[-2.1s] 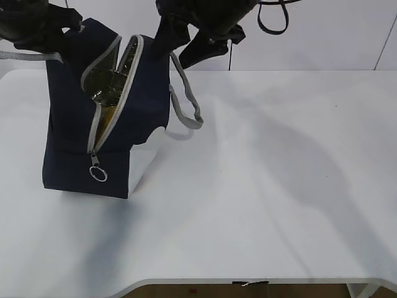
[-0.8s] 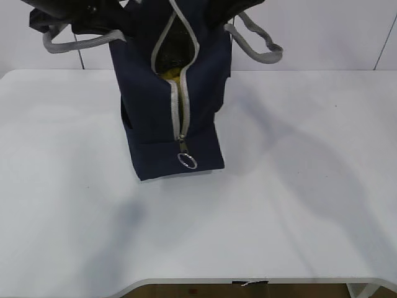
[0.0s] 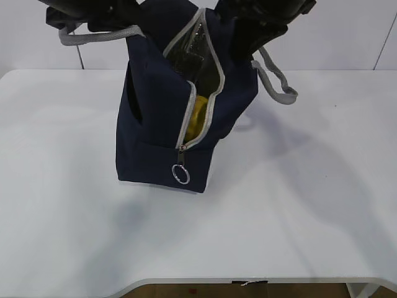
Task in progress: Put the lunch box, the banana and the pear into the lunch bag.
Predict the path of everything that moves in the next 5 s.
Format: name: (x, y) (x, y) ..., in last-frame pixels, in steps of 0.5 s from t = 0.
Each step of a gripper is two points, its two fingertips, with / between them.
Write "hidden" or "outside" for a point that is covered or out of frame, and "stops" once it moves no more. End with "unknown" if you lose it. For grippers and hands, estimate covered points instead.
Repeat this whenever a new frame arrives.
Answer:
navy lunch bag: (181, 96) (200, 88) (218, 89) (218, 108) (231, 124) (233, 127) (232, 129) stops
robot's left gripper: (150, 25)/(150, 25) (160, 21)/(160, 21) (186, 24)/(186, 24) (191, 37)/(191, 37) (204, 69)/(204, 69) (206, 75)/(206, 74) (195, 72)/(219, 60) (156, 25)/(182, 17) (20, 16)/(42, 17) outside outside
robot's right gripper: (235, 57)/(236, 57) (263, 45)/(263, 45) (268, 41)/(268, 41) (267, 71)/(267, 71) (271, 73)/(271, 73) (271, 74)/(273, 73) (262, 71)/(283, 66) outside outside outside outside

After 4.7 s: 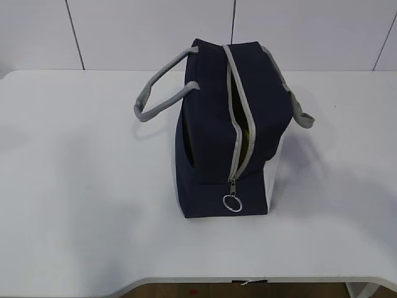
robot's right gripper: outside outside (318, 236)/(333, 206) (252, 222)/(265, 200) (238, 229)/(250, 209) (228, 217)/(239, 197) (223, 221)/(233, 203) (220, 206)/(226, 196) (227, 202)/(227, 202) (236, 195)/(236, 195) (242, 180)/(242, 180)

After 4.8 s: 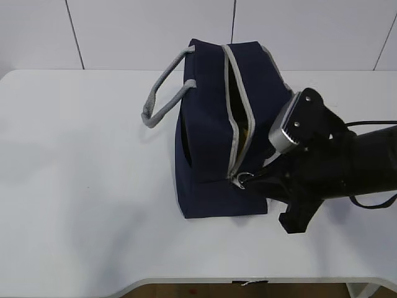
navy lunch bag: (230, 130) (227, 129) (222, 130) (215, 136) (210, 140) (205, 137) (204, 137) (203, 137) (203, 137) (203, 136) (202, 134)
robot's left gripper: outside outside outside outside (34, 96)/(52, 97) (91, 96)/(110, 97) (122, 96)/(145, 99) (141, 87)/(164, 87) (155, 93)/(178, 94) (169, 102)/(169, 102) (171, 104)/(172, 104)
robot's right gripper: (242, 188)/(242, 188) (235, 158)/(235, 158) (221, 82)/(221, 81) (209, 66)/(209, 65) (207, 60)/(207, 60) (207, 40)/(207, 39) (204, 40)/(204, 40) (204, 40)/(204, 40) (204, 40)/(204, 39) (204, 39)/(204, 39) (208, 17)/(208, 17)

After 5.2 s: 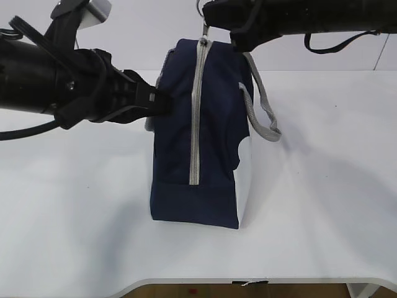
navy lunch bag: (202, 133) (201, 133) (200, 134) (199, 135) (196, 141) (193, 147) (186, 146) (178, 142) (177, 143) (177, 141) (176, 139)
robot's left gripper: (173, 105)/(173, 105) (174, 109)/(174, 109) (170, 105)/(170, 105) (171, 106)/(171, 106) (176, 117)/(176, 117) (172, 137)/(172, 137) (156, 132)/(156, 132) (123, 118)/(123, 118) (124, 116)/(124, 116) (125, 108)/(127, 109) (118, 97)/(134, 100)
robot's right gripper: (208, 12)/(208, 11) (206, 32)/(206, 32) (202, 43)/(203, 42) (205, 52)/(205, 51) (196, 31)/(196, 31) (188, 39)/(188, 39) (209, 43)/(209, 43) (222, 39)/(222, 39) (221, 63)/(221, 63) (216, 58)/(216, 58) (210, 34)/(210, 34)

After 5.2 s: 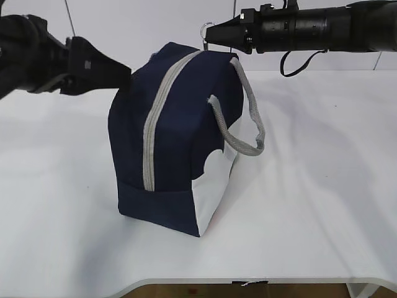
navy lunch bag: (176, 138) (176, 138) (176, 138) (176, 138) (176, 138) (177, 140) (176, 140) (177, 138) (182, 134) (182, 132) (180, 128)
robot's left gripper: (111, 78)/(131, 79) outside (159, 18)/(177, 10) (158, 38)/(175, 30) (162, 49)/(179, 41) (175, 56)/(188, 50) (183, 56)/(186, 54) (186, 53)/(189, 52) (197, 44)/(199, 43) (198, 36)/(200, 34) (198, 33)/(201, 32)
robot's right gripper: (210, 35)/(210, 35) (210, 41)/(211, 42) (210, 42)/(210, 42) (210, 42)/(210, 42) (210, 42)/(210, 42) (210, 43)/(210, 43) (213, 43)/(213, 43) (222, 55)/(223, 55) (226, 66)/(226, 66) (236, 84)/(236, 84) (232, 82)/(238, 85)

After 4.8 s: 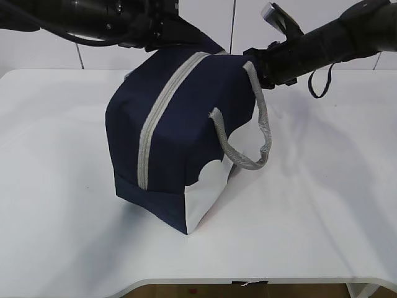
navy lunch bag: (181, 131) (179, 124) (177, 124) (178, 127) (162, 135) (152, 140) stops
robot's left gripper: (198, 36)/(200, 34) (198, 29)/(201, 27) (188, 27)/(194, 25) (188, 36)/(206, 24) (170, 50)/(183, 36) (103, 32)/(119, 25) (1, 41)/(25, 40) outside outside stops
robot's right gripper: (236, 87)/(236, 87) (226, 42)/(239, 53) (240, 1)/(254, 9) outside outside outside outside outside outside outside outside

